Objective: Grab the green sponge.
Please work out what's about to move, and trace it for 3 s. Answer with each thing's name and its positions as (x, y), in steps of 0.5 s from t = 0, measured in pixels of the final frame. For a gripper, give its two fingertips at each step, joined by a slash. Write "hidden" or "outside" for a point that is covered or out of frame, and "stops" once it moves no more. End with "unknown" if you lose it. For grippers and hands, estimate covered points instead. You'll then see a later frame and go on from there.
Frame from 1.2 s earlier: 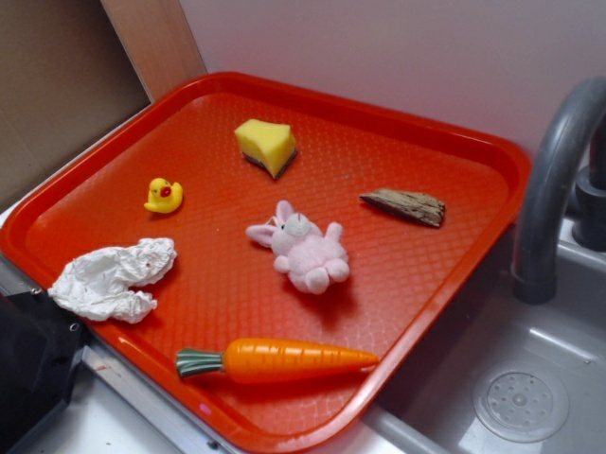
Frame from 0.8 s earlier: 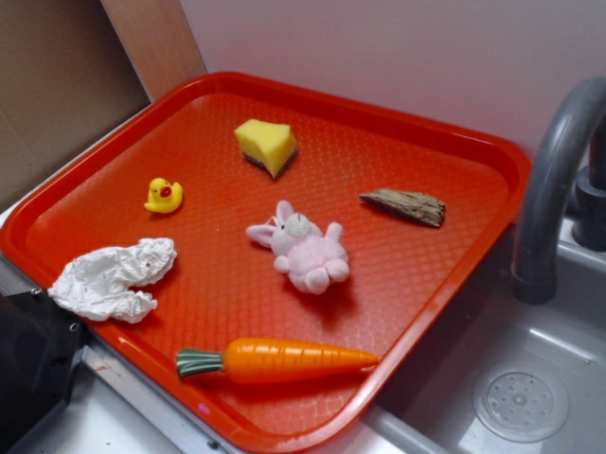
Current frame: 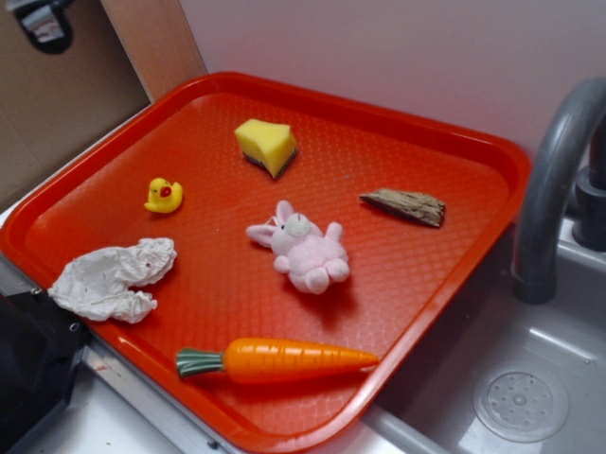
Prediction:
yellow sponge with green pad: (266, 147) (266, 147) (265, 148) (264, 149) (263, 149) (211, 107) (179, 81)
black robot gripper: (54, 50)/(74, 0) (135, 76)/(161, 20) (172, 113)/(197, 60) (209, 151)/(233, 101) (246, 188)/(270, 142) (218, 139)/(214, 102) (202, 109)/(180, 78)

